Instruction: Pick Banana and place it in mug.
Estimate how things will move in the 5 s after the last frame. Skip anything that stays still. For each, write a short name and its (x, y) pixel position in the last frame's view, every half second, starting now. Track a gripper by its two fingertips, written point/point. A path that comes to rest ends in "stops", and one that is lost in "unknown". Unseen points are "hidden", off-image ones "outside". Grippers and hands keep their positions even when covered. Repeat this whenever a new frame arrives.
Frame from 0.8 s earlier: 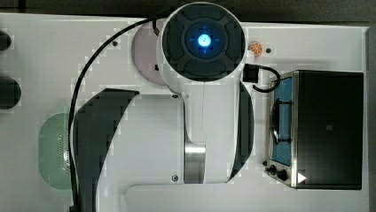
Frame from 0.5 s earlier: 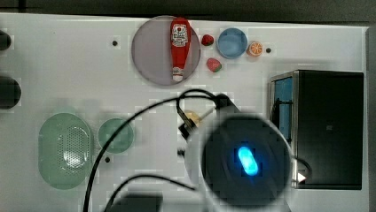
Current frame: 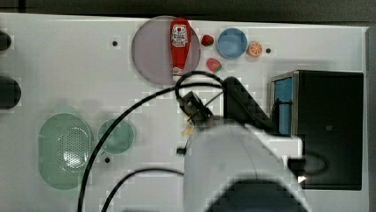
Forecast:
yellow peeled banana: (192, 123) (192, 123) (192, 123) (192, 123) (192, 122) (191, 120) (193, 120) (203, 111) hidden hidden (111, 134)
gripper: (226, 141)/(197, 106) (218, 137)/(194, 120) (211, 135)/(185, 129) (215, 132)/(192, 128) (212, 133)/(190, 130) (205, 126)/(193, 125) (209, 133)/(197, 131) (222, 125)/(206, 122) (207, 137)/(190, 133) (128, 139)/(113, 135) (94, 141)/(80, 137)

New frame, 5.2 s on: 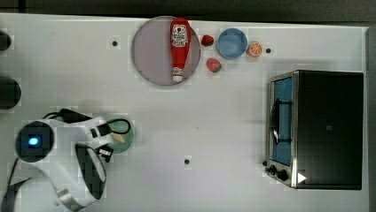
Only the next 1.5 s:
gripper: (103, 147)/(91, 143) (116, 145)/(104, 139) (125, 143)/(101, 130) (132, 149)/(106, 133)

